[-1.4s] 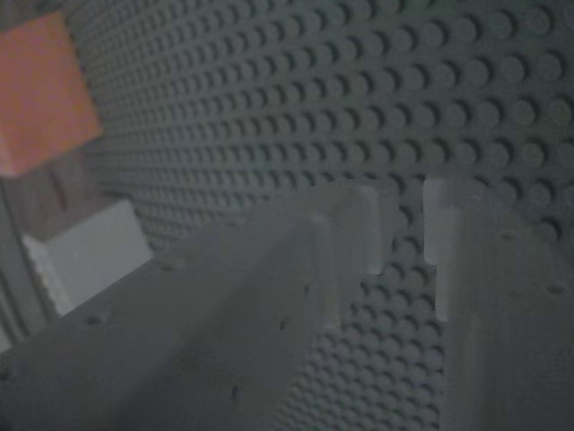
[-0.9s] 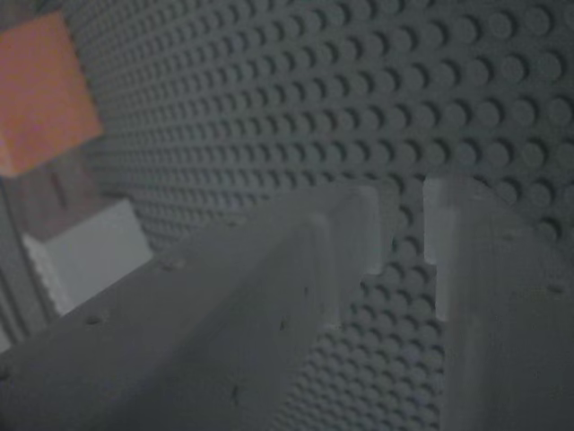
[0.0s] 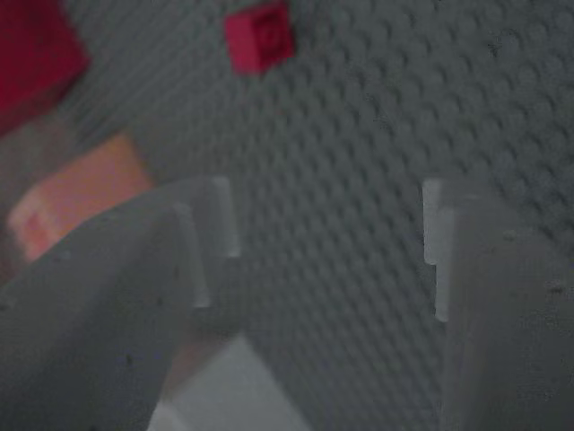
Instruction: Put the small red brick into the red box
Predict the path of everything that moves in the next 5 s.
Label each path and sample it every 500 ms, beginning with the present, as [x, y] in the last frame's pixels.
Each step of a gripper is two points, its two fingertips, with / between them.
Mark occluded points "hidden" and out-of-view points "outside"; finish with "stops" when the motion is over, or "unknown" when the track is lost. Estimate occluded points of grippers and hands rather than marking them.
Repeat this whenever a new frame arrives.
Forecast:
small red brick: [259, 38] [295, 108] [331, 179] [359, 222] [375, 226] hidden hidden hidden hidden hidden hidden
white robot gripper: [231, 210]/[429, 217] [256, 212]/[429, 217] [282, 214]/[429, 217] [306, 215]/[429, 217] [325, 216]/[429, 217] [298, 211]/[429, 217] [292, 209]/[429, 217] [362, 215]/[429, 217] [390, 217]/[429, 217] stops

